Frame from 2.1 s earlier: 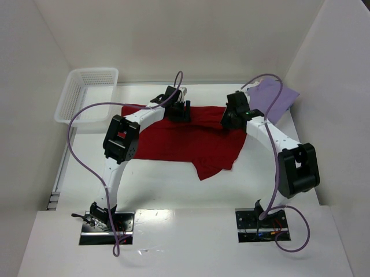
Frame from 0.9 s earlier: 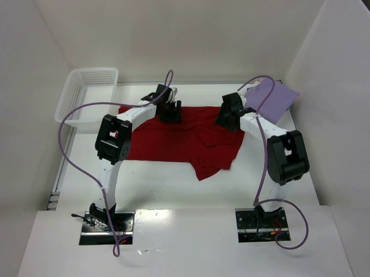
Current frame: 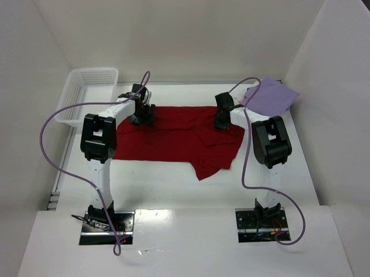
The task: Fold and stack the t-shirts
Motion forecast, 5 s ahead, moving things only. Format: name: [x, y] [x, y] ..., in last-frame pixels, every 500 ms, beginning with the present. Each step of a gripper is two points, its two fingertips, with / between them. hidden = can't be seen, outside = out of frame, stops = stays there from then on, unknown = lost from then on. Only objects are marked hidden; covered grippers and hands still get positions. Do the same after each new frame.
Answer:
robot's left gripper: [137, 125]/[151, 126] [130, 126]/[143, 126] [123, 126]/[138, 125] [118, 133]/[133, 128] [112, 149]/[125, 140] [111, 158]/[123, 147] [107, 159]/[119, 147] [106, 162]/[116, 149] [107, 163]/[117, 151] [107, 165]/[116, 156] [108, 165]/[113, 159]
robot's right gripper: [216, 127]/[217, 128] [219, 126]/[220, 127] [219, 126]/[221, 126] [219, 121]/[235, 129] [221, 156]/[237, 167] [222, 160]/[236, 170] [222, 165]/[229, 169] [224, 156]/[224, 156] [224, 155]/[224, 155] [224, 152]/[224, 152] [225, 152]/[225, 152]

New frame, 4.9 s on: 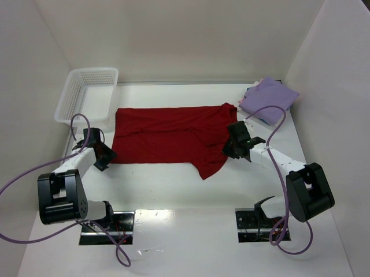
red t-shirt: [179, 137] [179, 137] [179, 135] [180, 127] stops
robot's left gripper: [108, 166]/[114, 158] [110, 162]/[110, 161] [106, 149]/[106, 149] [108, 127]/[108, 127] [113, 116]/[113, 116] [115, 113]/[120, 109] [127, 101]/[139, 96] [157, 123]/[169, 122] [158, 133]/[169, 133] [155, 135]/[167, 135] [155, 135]/[167, 135]
robot's right gripper: [225, 152]/[225, 152] [225, 152]/[225, 152] [228, 146]/[228, 146] [228, 123]/[228, 123] [228, 117]/[228, 117] [227, 116]/[228, 117] [220, 111]/[231, 117] [208, 132]/[221, 137] [209, 138]/[222, 142] [215, 141]/[218, 142] [215, 131]/[215, 131]

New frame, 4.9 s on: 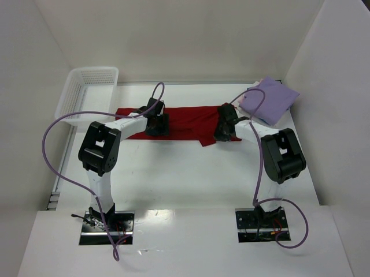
robot's left gripper: [155, 135]/[167, 135] [155, 135]/[167, 135] [155, 135]/[167, 135] [155, 135]/[167, 135] [155, 131]/[167, 130] [151, 126]/[163, 124] [148, 123]/[160, 121] [147, 118]/[159, 117] [147, 119]/[159, 117] [153, 127]/[164, 126] [156, 132]/[167, 131]
robot's right gripper: [216, 139]/[216, 139] [213, 114]/[213, 114] [213, 113]/[213, 113] [207, 105]/[214, 107] [211, 108]/[224, 112] [210, 118]/[221, 122] [208, 120]/[217, 124] [207, 117]/[215, 120] [208, 111]/[208, 111] [203, 98]/[206, 99] [206, 116]/[215, 119]

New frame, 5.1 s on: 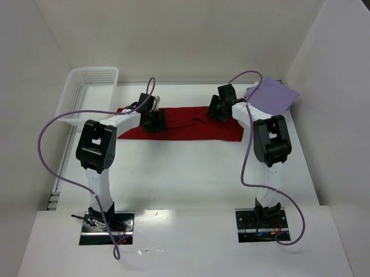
robot's left gripper: [155, 131]/[167, 130] [155, 131]/[167, 130] [155, 131]/[167, 130] [155, 131]/[167, 130] [156, 131]/[167, 129] [156, 130]/[167, 129] [154, 124]/[166, 123] [151, 124]/[163, 123] [149, 120]/[161, 118] [142, 115]/[154, 113] [143, 111]/[155, 109]
robot's right gripper: [206, 116]/[215, 119] [205, 114]/[213, 118] [206, 119]/[207, 119] [203, 104]/[203, 104] [195, 97]/[201, 100] [201, 96]/[212, 99] [211, 113]/[213, 113] [207, 112]/[209, 112] [201, 111]/[203, 112] [196, 106]/[198, 106] [195, 105]/[198, 106]

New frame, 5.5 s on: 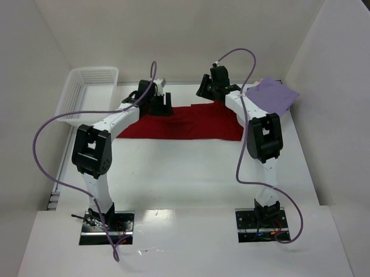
red t-shirt: [180, 122] [180, 122] [180, 122] [180, 122] [180, 122] [180, 122] [184, 127] [187, 143] [184, 151] [179, 150] [172, 144]
robot's left gripper: [161, 113]/[173, 113] [174, 124]/[185, 126] [172, 115]/[183, 116] [147, 101]/[159, 106] [140, 115]/[150, 125] [136, 121]/[146, 130] [146, 135]/[158, 143] [157, 166]/[172, 173] [163, 178]/[178, 184] [159, 175]/[175, 181] [151, 161]/[170, 165]
robot's right gripper: [196, 94]/[202, 96] [208, 107]/[216, 110] [209, 105]/[218, 108] [211, 94]/[226, 99] [212, 105]/[228, 111] [212, 107]/[227, 113] [212, 107]/[228, 114] [212, 118]/[227, 124] [203, 128]/[219, 133] [191, 116]/[206, 120] [173, 111]/[188, 115]

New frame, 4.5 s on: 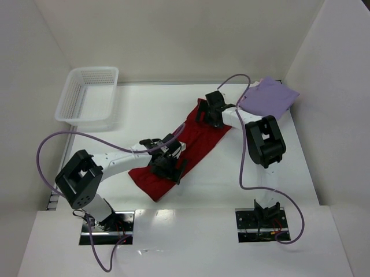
red t-shirt: [179, 150] [172, 144] [168, 144] [168, 144] [175, 141] [186, 139] [187, 139] [187, 139] [187, 139] [188, 142] [188, 143]
robot's left gripper: [162, 177]/[178, 184] [151, 162]/[170, 167] [149, 168]/[167, 170] [150, 172]/[168, 172] [163, 169]/[181, 171] [184, 173]/[200, 175] [187, 175]/[203, 176] [173, 176]/[190, 176] [170, 183]/[188, 183] [173, 190]/[191, 188] [164, 182]/[182, 179]
robot's right gripper: [197, 121]/[213, 126] [179, 114]/[194, 117] [171, 106]/[186, 109] [185, 104]/[202, 107] [205, 106]/[221, 111] [205, 107]/[222, 113] [203, 112]/[219, 117] [203, 119]/[219, 124] [204, 122]/[219, 127] [204, 122]/[219, 128] [199, 149]/[215, 154]

